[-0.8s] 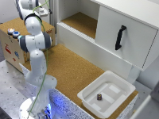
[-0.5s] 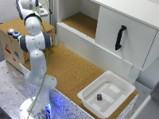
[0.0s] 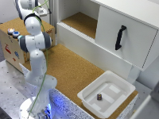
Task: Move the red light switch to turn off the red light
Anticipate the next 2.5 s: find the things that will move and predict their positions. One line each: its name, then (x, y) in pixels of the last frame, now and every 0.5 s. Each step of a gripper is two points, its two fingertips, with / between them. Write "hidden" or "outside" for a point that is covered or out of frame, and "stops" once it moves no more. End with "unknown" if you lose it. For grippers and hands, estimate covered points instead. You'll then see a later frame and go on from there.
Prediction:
gripper: (37, 20)/(29, 21) (24, 18)/(16, 20) (17, 18)/(9, 21) (12, 19)/(8, 21) (9, 23)/(9, 23) (11, 24)/(11, 24)

